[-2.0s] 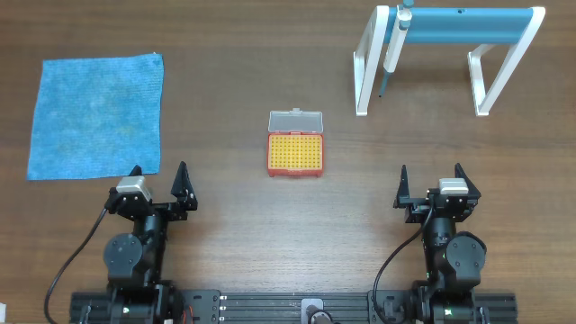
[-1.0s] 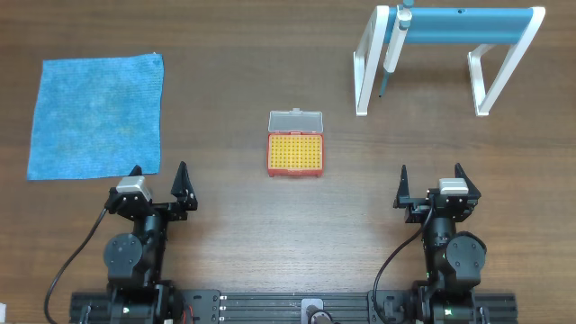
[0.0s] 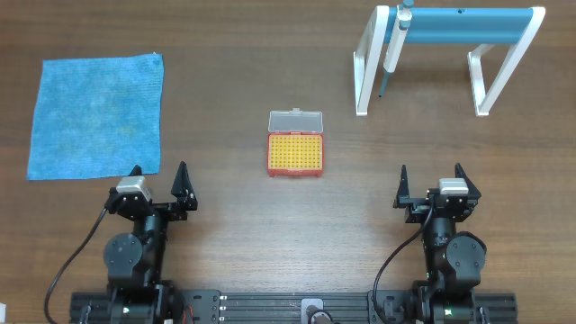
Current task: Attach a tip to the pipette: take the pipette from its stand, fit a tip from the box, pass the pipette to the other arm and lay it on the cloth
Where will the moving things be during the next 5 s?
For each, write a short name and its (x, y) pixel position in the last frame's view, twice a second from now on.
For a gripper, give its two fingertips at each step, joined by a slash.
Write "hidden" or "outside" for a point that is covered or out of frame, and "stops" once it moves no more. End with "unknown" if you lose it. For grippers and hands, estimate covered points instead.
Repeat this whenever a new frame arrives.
white and blue pipette: (396, 43) (396, 43) (396, 43) (396, 43) (396, 43) (396, 43) (396, 43) (399, 42) (406, 40) (413, 37) (394, 48)
robot's right gripper: (405, 166)/(454, 165) (405, 132)/(452, 133) (388, 66)/(433, 64) (385, 53)/(429, 52) (386, 54)/(431, 51) (385, 50)/(430, 47) (388, 48)/(432, 46) (386, 46)/(429, 45) (404, 45)/(410, 45) (405, 41)/(410, 41) (395, 40)/(401, 39)

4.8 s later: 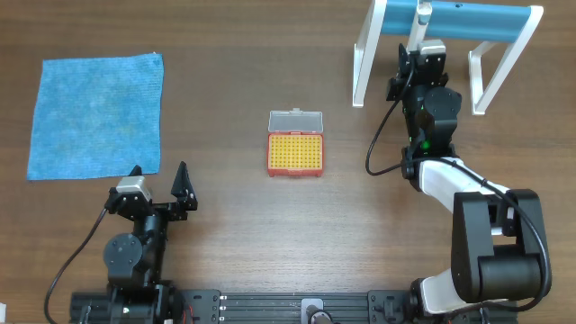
white and blue pipette: (417, 36) (359, 65) (297, 105) (290, 105) (289, 106) (289, 106) (290, 106) (286, 111) (284, 112) (284, 112) (284, 96)
robot's right gripper: (405, 45)/(411, 44) (336, 66)/(341, 62) (282, 106)/(286, 103) (277, 107)/(281, 104) (277, 110)/(281, 107) (277, 110)/(281, 107) (279, 109)/(283, 106) (275, 114)/(278, 111) (275, 117)/(279, 113) (275, 116)/(279, 112) (273, 99)/(277, 95)

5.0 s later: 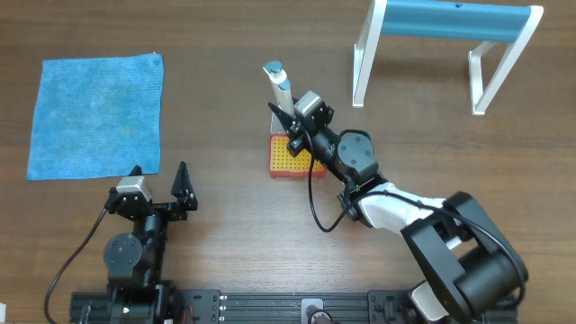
white and blue pipette: (284, 95) (272, 71) (275, 61) (279, 56) (281, 57) (277, 61) (272, 68) (267, 80) (245, 94) (195, 104) (118, 94)
yellow pipette tip: hidden (303, 145) (298, 149) (290, 153) (287, 155) (285, 159) (288, 169) (288, 176) (280, 171) (244, 158) (153, 154)
robot's left gripper: (139, 162)/(180, 160) (139, 162)/(180, 160) (140, 162)/(181, 160) (150, 157)/(186, 158) (181, 159)/(178, 155) (195, 73)/(195, 68) (254, 43)/(253, 56) (275, 55)/(272, 74) (275, 62)/(275, 62) (193, 107)/(197, 102) (55, 61)/(62, 56)
robot's right gripper: (272, 98)/(276, 94) (264, 79)/(269, 75) (267, 87)/(271, 84) (266, 84)/(270, 83) (266, 85)/(270, 84) (261, 90)/(266, 88) (258, 97)/(262, 95) (248, 118)/(250, 115) (256, 127)/(271, 115) (307, 101)/(325, 93) (310, 96)/(331, 90)

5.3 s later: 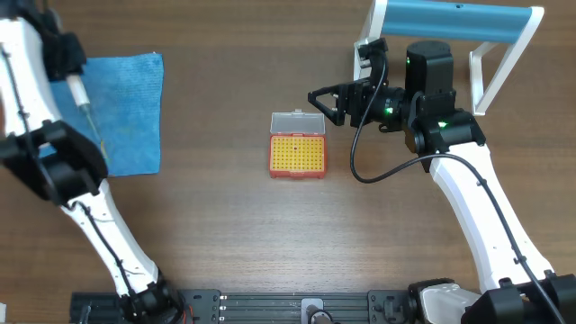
white and blue pipette: (76, 88) (91, 96) (97, 106) stops
yellow pipette tip: (104, 152) hidden hidden hidden hidden (100, 168) stops
robot's left gripper: (74, 70)/(82, 67) (91, 79)/(99, 79) (99, 87)/(107, 87) (86, 95)/(122, 93) (90, 62)/(130, 61) (81, 29)/(140, 25) (149, 225)/(191, 231) (130, 226)/(171, 222) (128, 225)/(171, 220) (95, 133)/(147, 136) (124, 161)/(168, 155)
robot's right gripper: (311, 93)/(332, 91) (300, 98)/(320, 98) (299, 98)/(320, 99) (299, 97)/(320, 99) (304, 81)/(324, 81) (373, 93)/(403, 89) (403, 171)/(442, 155) (385, 203)/(419, 186) stops

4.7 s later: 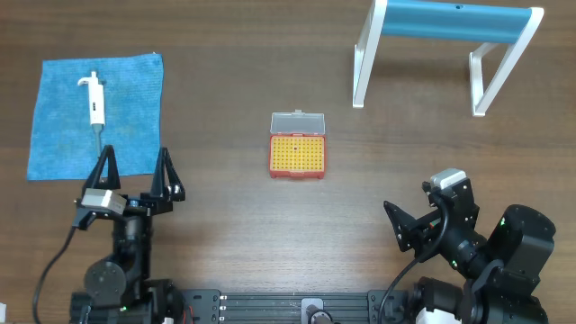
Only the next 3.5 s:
robot's left gripper: (109, 143)/(160, 147) (127, 165)/(170, 157) stops
robot's right gripper: (388, 203)/(422, 186) (388, 203)/(422, 186) (388, 203)/(422, 186) (387, 176)/(426, 154) (405, 168)/(443, 165) stops

